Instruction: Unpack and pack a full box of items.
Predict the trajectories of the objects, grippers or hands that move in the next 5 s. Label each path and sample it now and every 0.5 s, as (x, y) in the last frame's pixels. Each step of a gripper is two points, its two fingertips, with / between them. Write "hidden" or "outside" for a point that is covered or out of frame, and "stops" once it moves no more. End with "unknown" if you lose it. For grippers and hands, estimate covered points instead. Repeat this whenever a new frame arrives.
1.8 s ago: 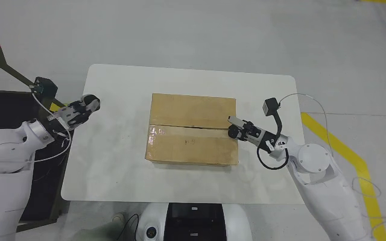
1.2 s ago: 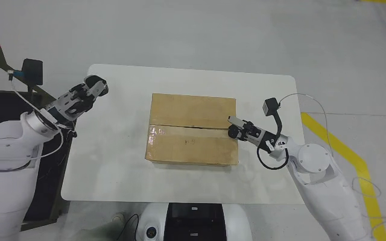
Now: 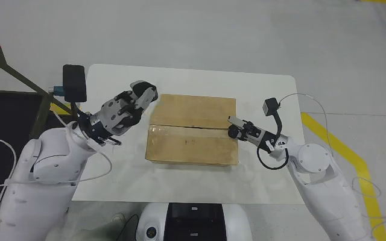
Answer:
clear packing tape strip: (150, 108) (165, 111) (171, 115) (177, 119) (179, 121) (183, 124) (186, 125) (188, 126) (191, 126) stops
robot's left gripper: (157, 89)/(157, 89) (185, 96)/(186, 97) (207, 110)/(207, 110) (211, 116)/(211, 117) (209, 119)/(209, 119) (219, 125)/(220, 126) (223, 127)/(223, 127) (226, 127)/(226, 127) (217, 115)/(232, 139) (209, 108)/(227, 146) (171, 104)/(194, 147)
robot's right gripper: (229, 117)/(231, 129) (229, 117)/(231, 129) (229, 117)/(231, 129) (231, 116)/(232, 128) (259, 111)/(255, 124) (273, 117)/(266, 131) (275, 119)/(268, 133) (275, 120)/(268, 134) (273, 119)/(267, 134) (270, 118)/(265, 132) (261, 115)/(258, 129)

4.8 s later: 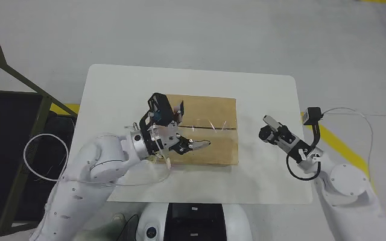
robot's left gripper: (189, 105)/(210, 146) (140, 100)/(166, 139) (94, 83)/(118, 112) (74, 70)/(95, 90) (67, 69)/(86, 88) stops
robot's right gripper: (265, 116)/(262, 130) (254, 114)/(253, 128) (245, 111)/(248, 125) (244, 108)/(249, 123) (245, 109)/(250, 124) (228, 103)/(233, 118) (186, 102)/(195, 118) (151, 106)/(163, 124) (129, 110)/(148, 126) (128, 110)/(150, 125) (132, 107)/(154, 123)

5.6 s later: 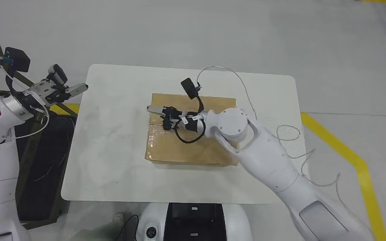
robot's right gripper: (149, 106)/(168, 123) (168, 106)/(184, 124) (185, 104)/(199, 124) (199, 105)/(213, 124) (210, 107)/(226, 125) (231, 101)/(247, 121) (214, 102)/(229, 119) (187, 108)/(203, 124) (182, 112)/(199, 128) (193, 111)/(210, 128) (208, 111)/(223, 128)

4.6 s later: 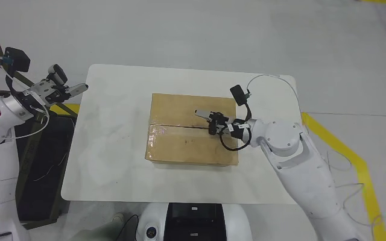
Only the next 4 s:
robot's right gripper: (196, 110)/(213, 128) (212, 110)/(226, 127) (227, 107)/(239, 127) (230, 109)/(241, 128) (225, 110)/(236, 129) (238, 105)/(247, 124) (262, 93)/(267, 113) (272, 85)/(274, 105) (272, 85)/(274, 105)

